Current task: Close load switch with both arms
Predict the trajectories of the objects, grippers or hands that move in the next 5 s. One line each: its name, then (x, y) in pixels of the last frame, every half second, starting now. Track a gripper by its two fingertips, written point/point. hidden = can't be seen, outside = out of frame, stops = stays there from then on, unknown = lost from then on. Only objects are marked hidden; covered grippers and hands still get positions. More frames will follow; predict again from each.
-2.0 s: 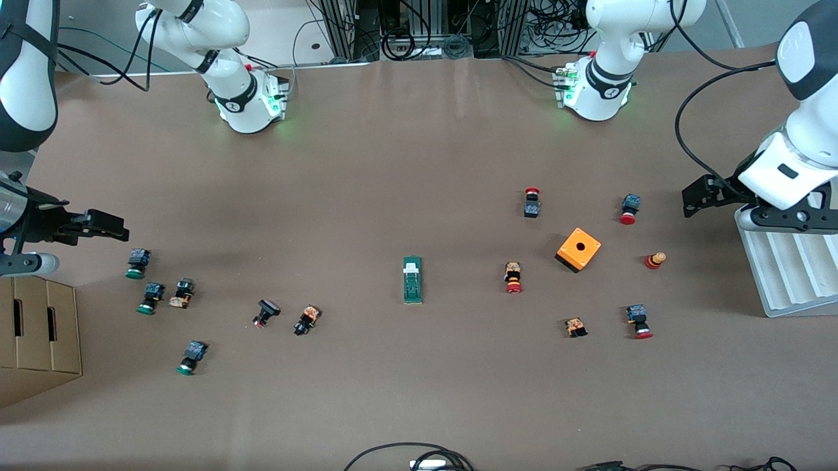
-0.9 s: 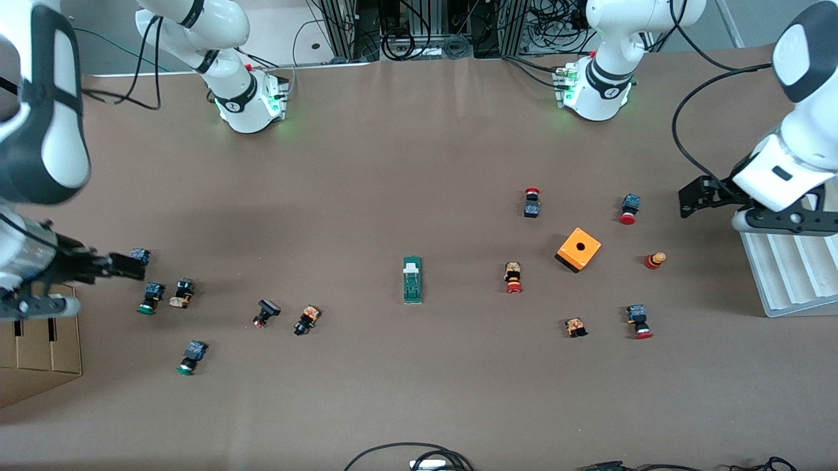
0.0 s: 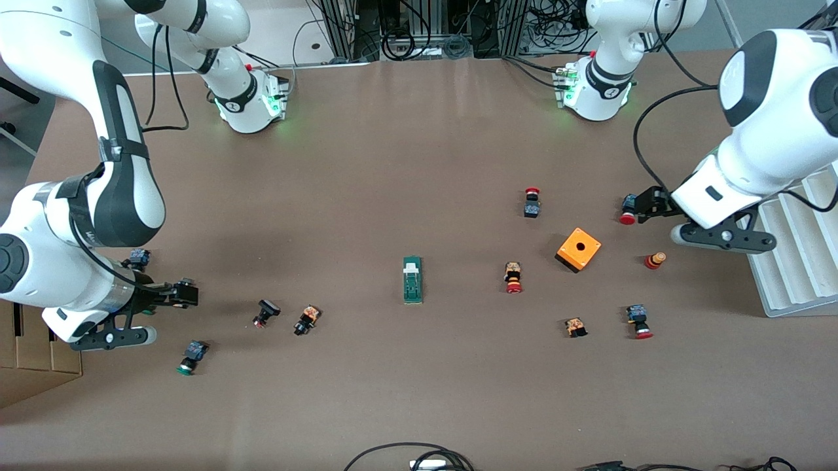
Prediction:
robot's left gripper: (642, 220)/(692, 226) (570, 219)/(618, 217) (509, 217)/(555, 209) (446, 222)/(489, 213) (412, 238)/(452, 230) (394, 239)/(430, 232) (390, 245)/(425, 240) (391, 251)/(423, 249) (402, 265)/(432, 261) (393, 270)/(423, 266) (398, 276)/(427, 272)
robot's right gripper: (153, 306)/(195, 301) (154, 309)/(197, 304) (189, 319)/(231, 309) (220, 343)/(260, 319) (229, 361)/(264, 328) (235, 363)/(268, 328) (251, 363)/(280, 327) (279, 360)/(304, 324) (324, 336)/(342, 301) (338, 325)/(353, 289) (351, 316)/(363, 282)

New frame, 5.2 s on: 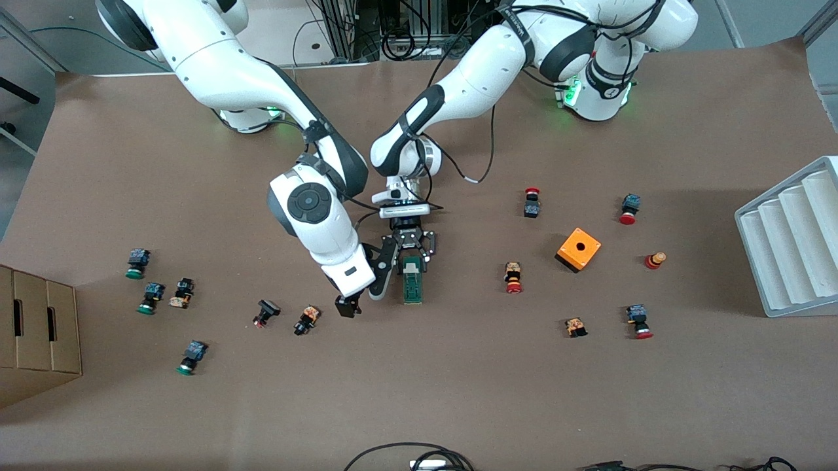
robot's right gripper: (357, 311)/(369, 277) (368, 303)/(377, 269) (384, 292)/(392, 259) (391, 288)/(399, 256) (395, 288)/(402, 256) (399, 286)/(405, 254) (402, 286)/(408, 255) (400, 290)/(407, 259) (403, 292)/(409, 261) stops

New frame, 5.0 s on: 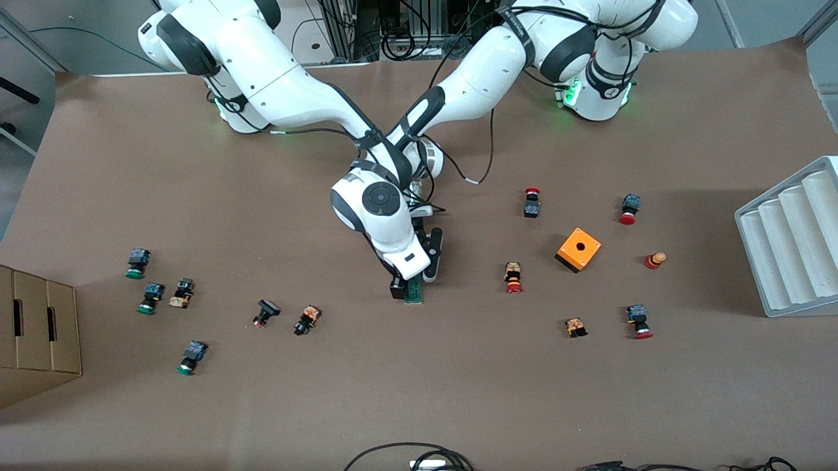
robot's right gripper: (404, 295)/(410, 266) (406, 293)/(411, 266) (406, 292)/(411, 268) (407, 293)/(411, 270) (405, 299)/(411, 275) (405, 299)/(411, 276) (406, 299)/(412, 277) (405, 301)/(412, 279) (406, 303)/(413, 281) (405, 308)/(413, 286) (405, 311)/(412, 290)

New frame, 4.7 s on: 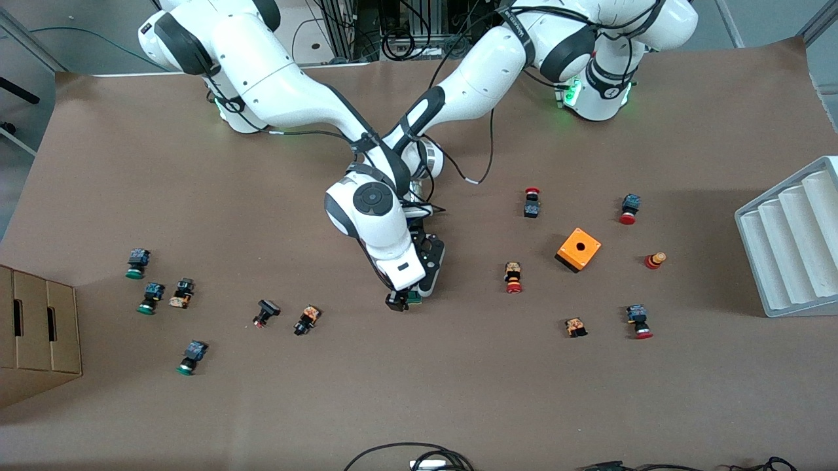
robot's right gripper: (405, 308)/(413, 287) (405, 312)/(413, 291) (404, 317)/(412, 296) (405, 319)/(413, 298) (405, 320)/(413, 298) (405, 321)/(413, 299) (405, 326)/(420, 295) (395, 327)/(413, 294) (348, 327)/(374, 294) (317, 332)/(350, 300) (224, 327)/(264, 302)

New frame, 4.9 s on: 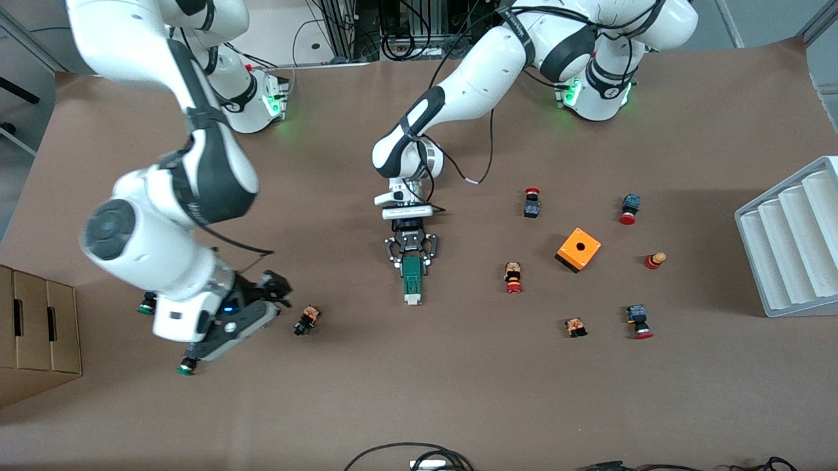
robot's left gripper: (403, 279)/(425, 277) (403, 279)/(425, 277) (401, 279)/(427, 276) (397, 276)/(429, 273) (395, 273)/(428, 268) (391, 265)/(425, 258) (398, 261)/(430, 257) (407, 259)/(441, 258) (425, 263)/(463, 268) (453, 272)/(495, 286) (522, 263)/(568, 281)
robot's right gripper: (249, 332)/(288, 305) (155, 308)/(200, 290) (64, 287)/(114, 276) (43, 284)/(94, 273) (39, 277)/(89, 266) (56, 277)/(106, 266) (55, 260)/(105, 259) (69, 255)/(118, 256) stops

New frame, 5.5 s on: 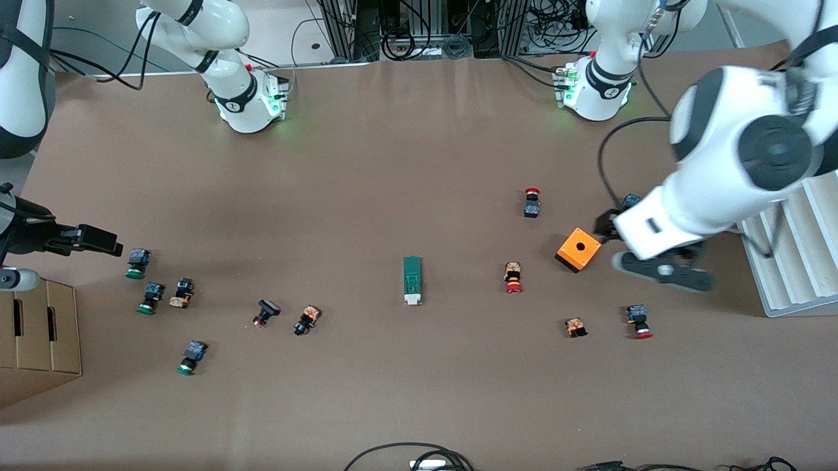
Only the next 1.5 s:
robot's left gripper: (603, 241)/(654, 254) (656, 240)/(709, 247) (670, 228)/(722, 230) (669, 225)/(720, 226)

